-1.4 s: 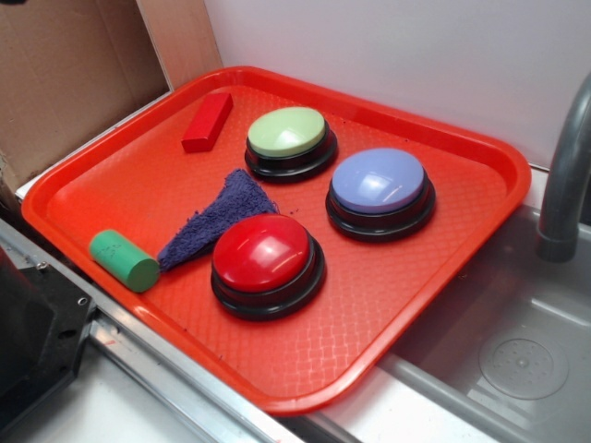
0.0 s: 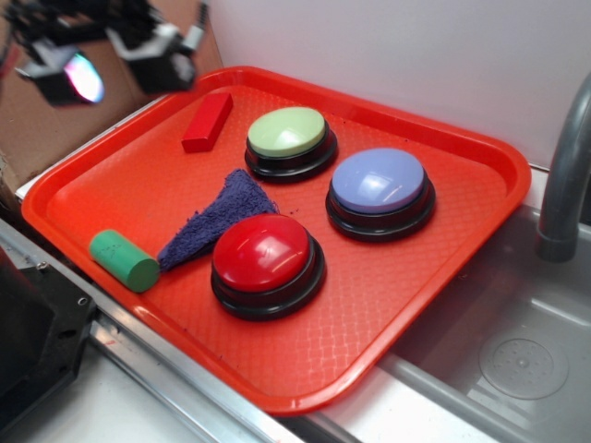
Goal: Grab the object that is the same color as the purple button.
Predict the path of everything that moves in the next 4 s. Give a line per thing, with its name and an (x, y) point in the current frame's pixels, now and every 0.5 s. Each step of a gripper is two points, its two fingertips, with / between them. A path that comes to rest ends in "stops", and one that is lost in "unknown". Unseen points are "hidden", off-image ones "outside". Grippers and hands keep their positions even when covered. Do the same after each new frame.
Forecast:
dark purple cloth: (220, 219) (220, 219) (220, 219) (220, 219) (220, 219) (219, 222) (219, 222) (180, 186) (150, 135)
robot's right gripper: (103, 106)/(178, 92) (175, 166)/(245, 147) (188, 185)/(255, 167) (199, 194)/(264, 177) (205, 203)/(269, 186) (216, 204)/(266, 190) (225, 202)/(257, 193) (202, 157)/(230, 152) (164, 78)/(188, 80)

